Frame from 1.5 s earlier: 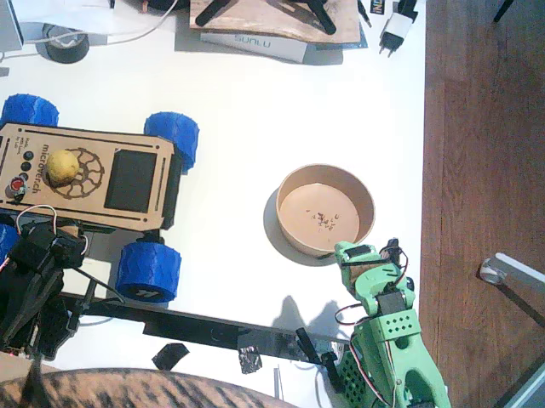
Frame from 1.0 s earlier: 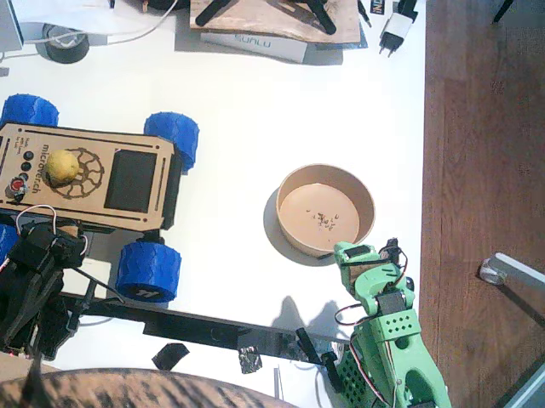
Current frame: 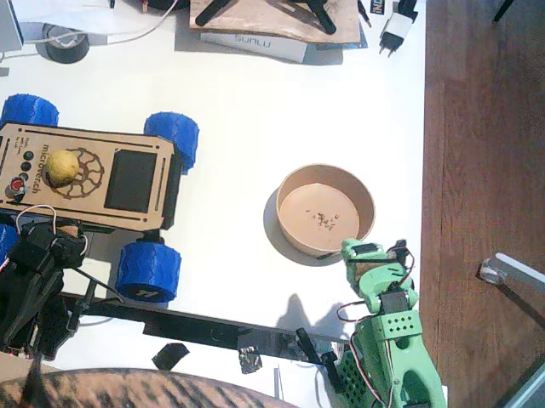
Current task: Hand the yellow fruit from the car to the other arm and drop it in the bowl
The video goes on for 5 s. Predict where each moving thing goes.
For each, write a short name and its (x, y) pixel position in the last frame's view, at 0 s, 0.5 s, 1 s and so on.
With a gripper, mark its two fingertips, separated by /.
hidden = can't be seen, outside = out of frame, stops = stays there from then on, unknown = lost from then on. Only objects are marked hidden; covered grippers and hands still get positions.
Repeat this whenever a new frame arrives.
left gripper: (75, 239)/(70, 234) (77, 221)/(72, 212) (80, 203)/(74, 190) (74, 180)/(67, 162) (55, 177)/(48, 156) (50, 176)/(30, 143) (54, 177)/(35, 139) (55, 177)/(41, 141) (63, 179)/(51, 144) (66, 180)/(59, 148) (66, 180)/(62, 151)

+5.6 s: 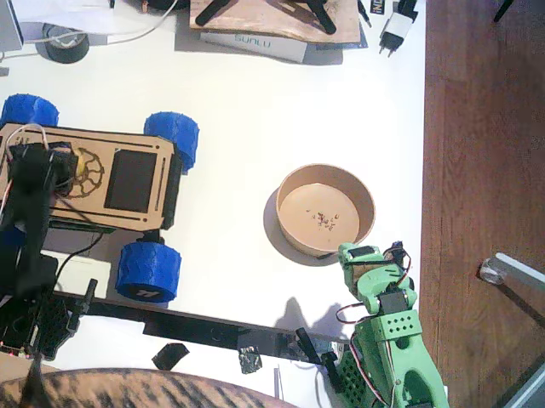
yellow fruit: (68, 165) (95, 182) (138, 218) (178, 259) (198, 270) stops
left gripper: (71, 179)/(68, 150) (93, 198)/(88, 165) (134, 236)/(129, 202) (175, 276)/(171, 243) (196, 289)/(192, 254) stops
right gripper: (346, 258)/(341, 248) (347, 257)/(342, 247) (333, 257)/(328, 247) (308, 257)/(302, 247) (280, 252)/(277, 246) (248, 291)/(250, 285) (245, 284)/(230, 306) (234, 269)/(216, 293) (223, 257)/(203, 281) (212, 254)/(189, 268) (202, 252)/(175, 256)

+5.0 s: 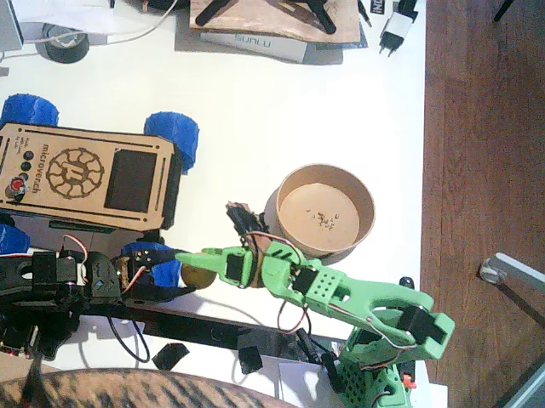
yellow fruit: (198, 271) (198, 275) (198, 279) (197, 281) (197, 285) (197, 287) (194, 287) (194, 281) (195, 275) (194, 274) (192, 270)
left gripper: (196, 289)/(192, 254) (196, 293)/(192, 257) (195, 297)/(192, 261) (194, 298)/(190, 263) (194, 301)/(190, 267) (193, 303)/(190, 269) (192, 303)/(189, 269) (191, 298)/(189, 264) (193, 293)/(190, 259) (192, 292)/(188, 259) (190, 287)/(186, 255)
right gripper: (202, 252)/(175, 256) (195, 260)/(167, 254) (193, 264)/(165, 259) (195, 263)/(181, 259) (198, 267)/(182, 262) (204, 269)/(176, 264) (204, 269)/(176, 262) (201, 280)/(177, 277) (210, 290)/(187, 291) (217, 291)/(193, 292) (218, 282)/(196, 283)

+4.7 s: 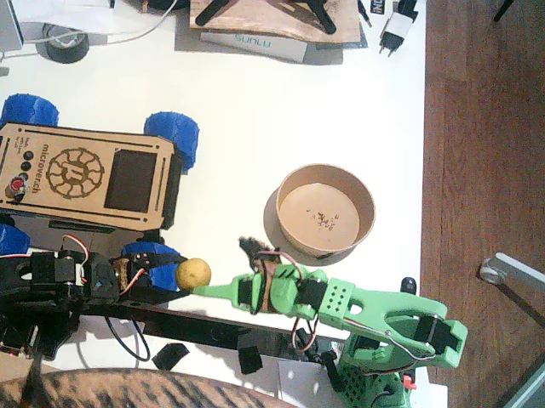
yellow fruit: (193, 275) (191, 267) (189, 261) (187, 258) (187, 258) (187, 259) (186, 260) (187, 261) (187, 261) (187, 262) (192, 260)
left gripper: (192, 292)/(187, 259) (189, 284)/(185, 251) (188, 278)/(183, 246) (187, 274)/(181, 243) (187, 274)/(181, 243) (187, 275)/(181, 244) (186, 276)/(181, 245) (187, 277)/(181, 245) stops
right gripper: (217, 290)/(193, 291) (219, 277)/(198, 277) (216, 273)/(194, 273) (213, 270)/(191, 270) (213, 266)/(192, 264) (206, 258)/(188, 255) (200, 251)/(183, 246) (195, 255)/(180, 249) (189, 259)/(177, 252) (185, 263)/(175, 254) (189, 261)/(179, 252)

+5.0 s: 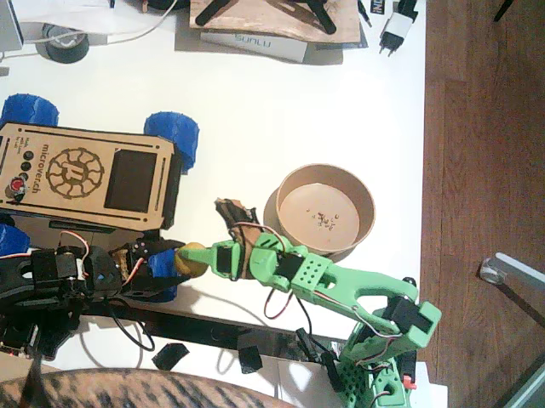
yellow fruit: (192, 260) (203, 261) (223, 227) (256, 197) (298, 182) (317, 186) (318, 191) (320, 204) (323, 225) (325, 234) (317, 234)
brown paper bowl: (325, 210) (325, 210) (325, 210) (325, 210) (325, 210) (325, 210) (325, 210) (325, 210) (327, 214) (330, 223) (330, 223)
left gripper: (190, 277)/(185, 244) (187, 274)/(172, 218) (188, 274)/(162, 211) (184, 277)/(155, 209) (154, 275)/(130, 220) (106, 263)/(92, 230) (92, 256)/(85, 231) (93, 253)/(87, 232) stops
right gripper: (189, 261)/(179, 252) (199, 263)/(190, 254) (222, 231)/(215, 219) (256, 203)/(254, 185) (300, 191)/(303, 169) (319, 197)/(325, 174) (321, 201)/(327, 178) (322, 202)/(329, 177) (325, 208)/(331, 181) (333, 223)/(336, 202) (342, 235)/(342, 217)

